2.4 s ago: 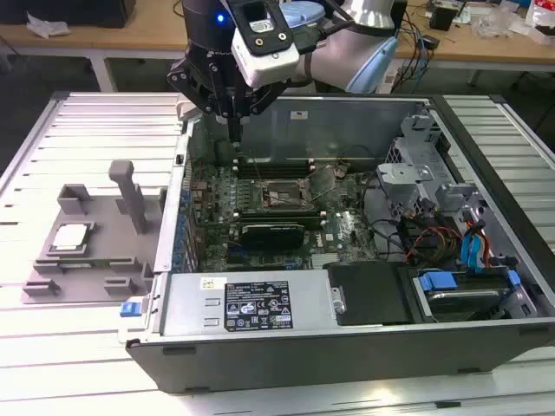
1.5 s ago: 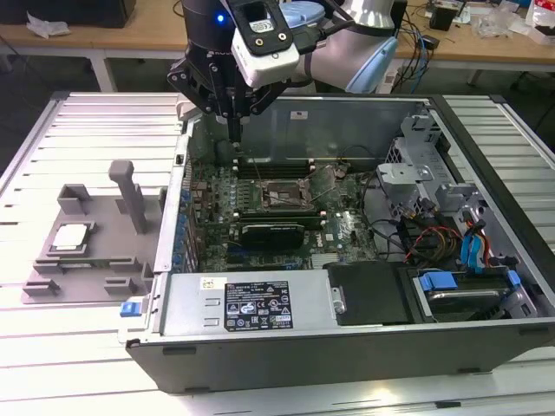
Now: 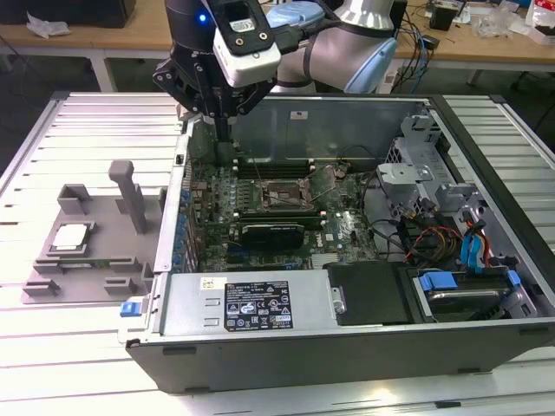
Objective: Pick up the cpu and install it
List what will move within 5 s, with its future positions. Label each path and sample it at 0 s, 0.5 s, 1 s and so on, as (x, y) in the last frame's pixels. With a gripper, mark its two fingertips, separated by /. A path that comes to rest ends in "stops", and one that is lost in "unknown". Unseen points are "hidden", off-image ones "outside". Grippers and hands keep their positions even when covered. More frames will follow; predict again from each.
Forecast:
gripper: (226, 143)/(226, 143) (218, 143)/(218, 143) (210, 143)/(210, 143) (203, 143)/(202, 143) (190, 144)/(190, 144) (180, 144)/(180, 144) (172, 144)/(171, 144) (160, 144)/(160, 144) (150, 145)/(149, 145) (141, 145)/(140, 145) (133, 145)/(133, 145)

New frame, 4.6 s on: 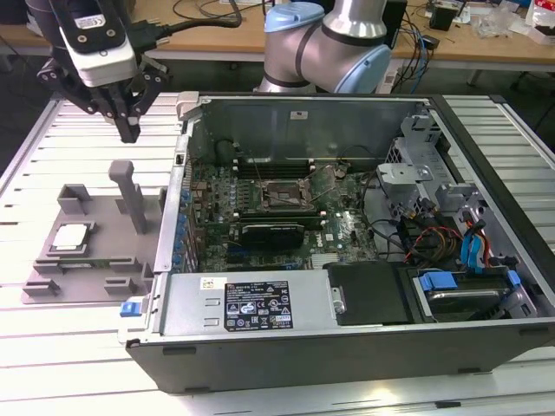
gripper: (139, 145)/(138, 145) (132, 145)/(131, 145) (123, 145)/(122, 145) (113, 145)/(112, 145) (103, 146)/(102, 146) (96, 146)/(96, 146) (85, 146)/(85, 146) (77, 146)/(76, 146) (66, 146)/(65, 146) (59, 149)/(58, 149) (59, 155)/(58, 155)

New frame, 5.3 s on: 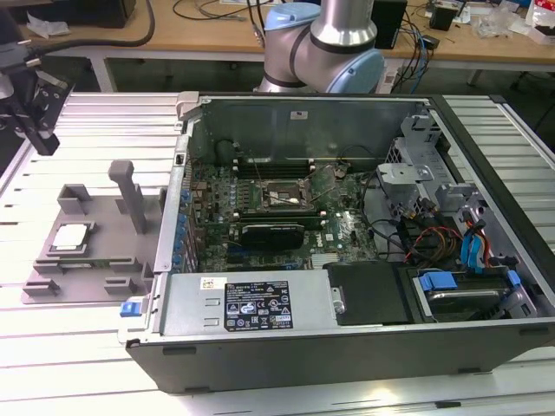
gripper: (58, 158)/(58, 158) (54, 163)/(53, 163) (53, 167)/(53, 167) (53, 168)/(52, 168) (53, 168)/(52, 168) (54, 169)/(53, 169) (56, 173)/(56, 173) (57, 175)/(56, 175) (57, 177)/(57, 177) (58, 179)/(57, 179) (59, 182)/(59, 182)

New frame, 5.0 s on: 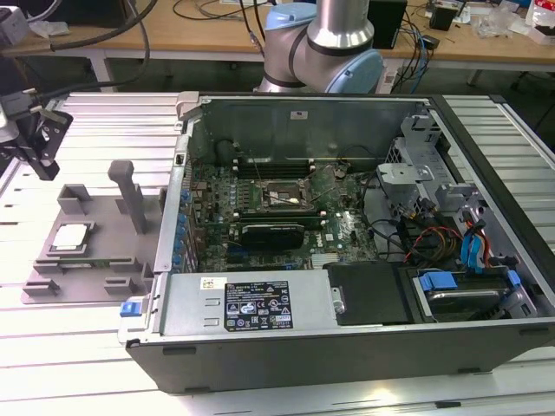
gripper: (59, 182)/(59, 182) (59, 184)/(59, 184) (59, 186)/(59, 186) (60, 187)/(60, 187) (60, 188)/(60, 188) (60, 190)/(60, 190) (60, 191)/(60, 191) (60, 192)/(60, 192) (60, 193)/(59, 193) (62, 198)/(62, 198) (64, 202)/(64, 202)

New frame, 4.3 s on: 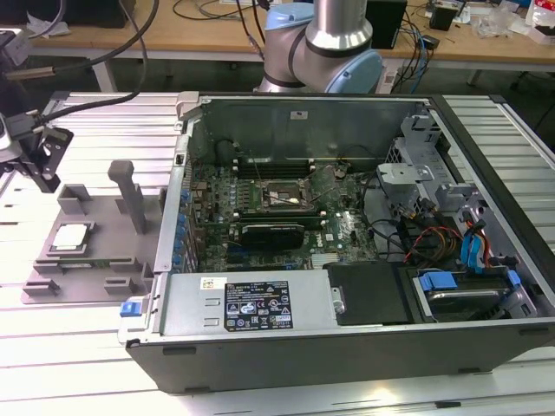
gripper: (60, 194)/(60, 194) (64, 201)/(63, 201) (65, 203)/(64, 203) (65, 204)/(65, 204) (66, 206)/(66, 206) (67, 207)/(67, 207) (67, 208)/(67, 208) (68, 210)/(68, 210) (72, 216)/(71, 216) (72, 222)/(71, 222) (73, 229)/(72, 229)

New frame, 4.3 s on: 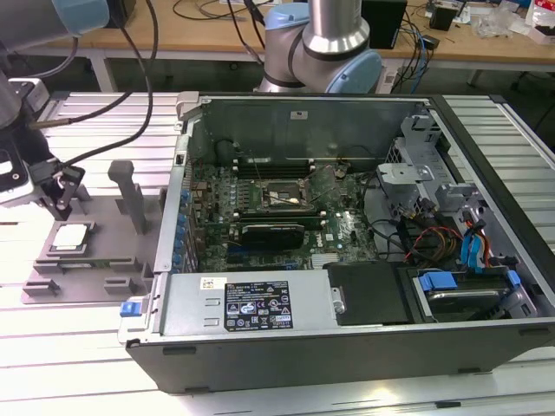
gripper: (72, 220)/(71, 220) (72, 226)/(71, 226) (73, 230)/(73, 230) (83, 229)/(62, 229) (90, 231)/(58, 231) (93, 235)/(61, 236) (93, 236)/(61, 237) (93, 236)/(61, 237) (97, 240)/(61, 241) stops

